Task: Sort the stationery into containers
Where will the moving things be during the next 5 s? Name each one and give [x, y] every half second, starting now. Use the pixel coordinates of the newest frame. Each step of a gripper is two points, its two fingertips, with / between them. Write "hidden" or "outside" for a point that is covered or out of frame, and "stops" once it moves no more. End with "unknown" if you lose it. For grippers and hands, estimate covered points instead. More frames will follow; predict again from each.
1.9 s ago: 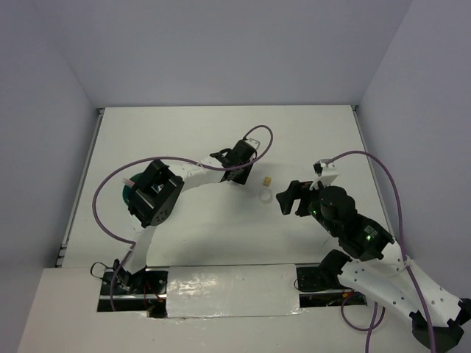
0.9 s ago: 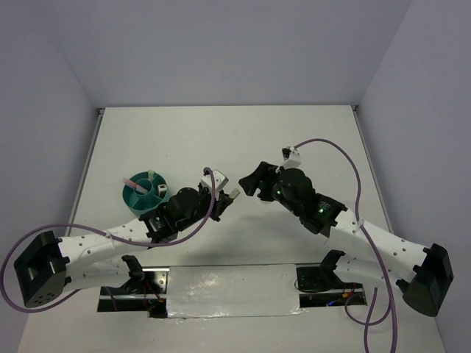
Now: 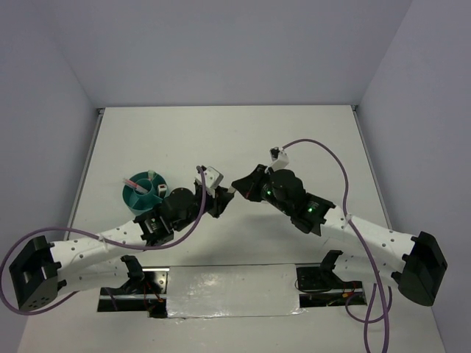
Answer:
white eraser: [233, 189] [214, 196] [148, 194] [149, 197] hidden hidden hidden hidden hidden hidden hidden
robot's left gripper: [227, 189]/[234, 195] [148, 167]/[177, 164] [86, 175]/[117, 167] [93, 175]/[124, 170] [99, 173]/[130, 170] [103, 174]/[134, 171] [115, 172]/[146, 171] [228, 172]/[252, 181] [259, 172]/[279, 180] [258, 178]/[270, 183] [259, 181]/[264, 182]
robot's right gripper: [234, 183]/[235, 183] [216, 188]/[218, 188] [149, 184]/[150, 184] [148, 190]/[149, 189] [150, 195]/[151, 194] [142, 198]/[157, 190] [177, 200]/[194, 192] [283, 179]/[300, 186] [301, 193]/[318, 199] stops

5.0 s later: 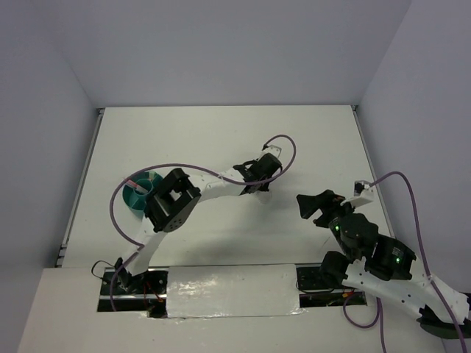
small yellow eraser: hidden [248, 172] [238, 190] [231, 200] [231, 196] [236, 183] [186, 186] [154, 200] [146, 200] hidden [149, 204]
robot's left gripper: [259, 181]/[264, 182] [244, 175]/[249, 178] [233, 200]/[236, 204] [231, 199]/[234, 203] [229, 198]/[232, 202] [203, 172]/[227, 182] [116, 162]/[149, 156] [101, 170]/[134, 163] [105, 170]/[137, 164] stops
robot's right gripper: [299, 195]/[318, 200] [274, 187]/[291, 187] [238, 191]/[250, 191] [229, 193]/[240, 193] [232, 198]/[234, 198] [242, 180]/[244, 180] [185, 185]/[188, 184] [152, 200]/[155, 199] [145, 199]/[148, 198] [145, 203]/[151, 200] [152, 206]/[162, 200]

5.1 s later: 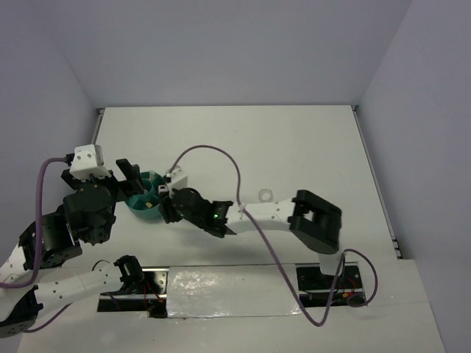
clear tape roll: [266, 196] [266, 196] [266, 196] [263, 196] [263, 196] [256, 193] [252, 188] [248, 184] [244, 181] [243, 180] hidden
robot's left gripper: [104, 170]/[137, 165] [112, 168]/[145, 164] [124, 164]/[156, 162] [128, 164]/[159, 163] [129, 163]/[160, 162] [152, 169]/[180, 169] [220, 185]/[240, 188] [229, 184]/[247, 187] [236, 185]/[243, 186] [229, 181]/[234, 182] [125, 163]/[131, 160]
robot's right gripper: [160, 207]/[171, 200] [266, 169]/[282, 172] [275, 194]/[286, 195] [271, 193]/[282, 194] [267, 192]/[276, 193] [262, 193]/[262, 193] [248, 186]/[248, 186] [250, 182]/[250, 182] [248, 184]/[248, 184] [237, 185]/[260, 187] [255, 181]/[276, 182]

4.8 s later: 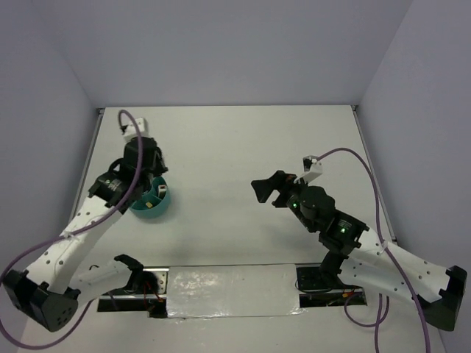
robot's left gripper: [155, 160]/[161, 159] [99, 188]/[105, 184] [113, 190]/[119, 187] [118, 191]/[123, 188] [118, 192]/[124, 189] [116, 193]/[127, 187] [109, 187]/[130, 176] [86, 178]/[116, 168] [89, 210]/[119, 202] [81, 217]/[111, 206] [81, 217]/[110, 205]
robot's right gripper: [253, 181]/[274, 183] [251, 189]/[272, 186] [246, 192]/[267, 188] [247, 192]/[267, 187] [247, 192]/[268, 187] [247, 192]/[268, 187] [251, 187]/[273, 180] [303, 169]/[332, 165] [355, 195]/[382, 191] [349, 196]/[377, 193] [345, 195]/[373, 192]

